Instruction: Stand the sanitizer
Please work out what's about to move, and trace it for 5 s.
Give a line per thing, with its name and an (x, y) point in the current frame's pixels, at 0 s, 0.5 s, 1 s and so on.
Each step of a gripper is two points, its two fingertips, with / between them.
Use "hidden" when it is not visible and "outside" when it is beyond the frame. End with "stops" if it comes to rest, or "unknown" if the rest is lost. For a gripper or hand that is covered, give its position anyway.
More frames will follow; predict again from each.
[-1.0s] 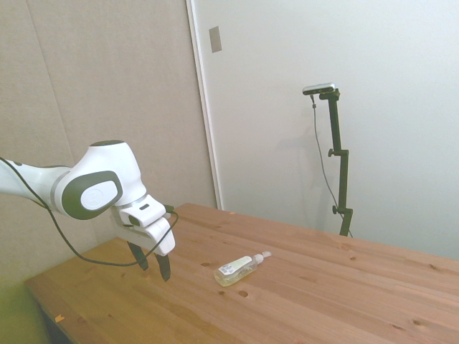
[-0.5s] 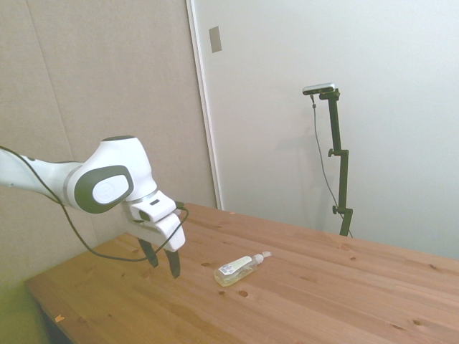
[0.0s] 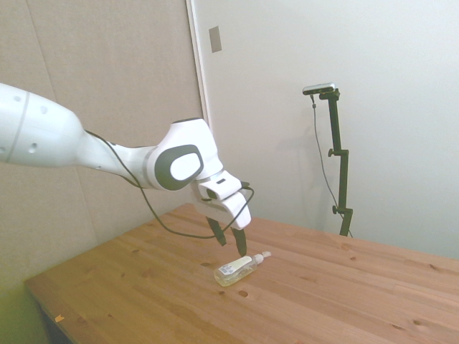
clear sanitizer pump bottle: (239, 270) (239, 270) (239, 270) (239, 270) (239, 270) (240, 270) (243, 265) (248, 258) (255, 256) (267, 259) (276, 261)
gripper: (246, 252)/(229, 242) (268, 245)/(252, 236) (272, 257)/(257, 248) (273, 262)/(258, 252) (275, 263)/(264, 256) (271, 261)/(267, 259) (272, 250)/(272, 249) (270, 231)/(270, 230) (263, 224)/(264, 224) (274, 227)/(275, 227) (279, 227)/(279, 227)

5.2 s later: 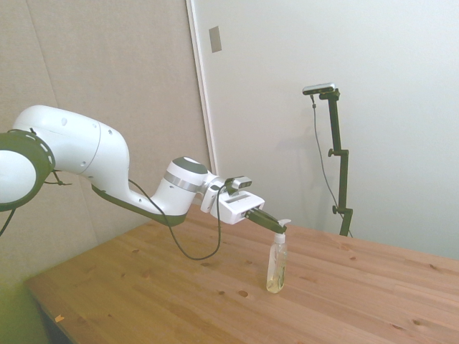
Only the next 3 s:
gripper: (281, 229)/(281, 229) (281, 228)/(281, 228) (273, 230)/(276, 227) (271, 230)/(277, 222) (258, 229)/(264, 216) (234, 231)/(234, 219) (213, 243)/(203, 234)

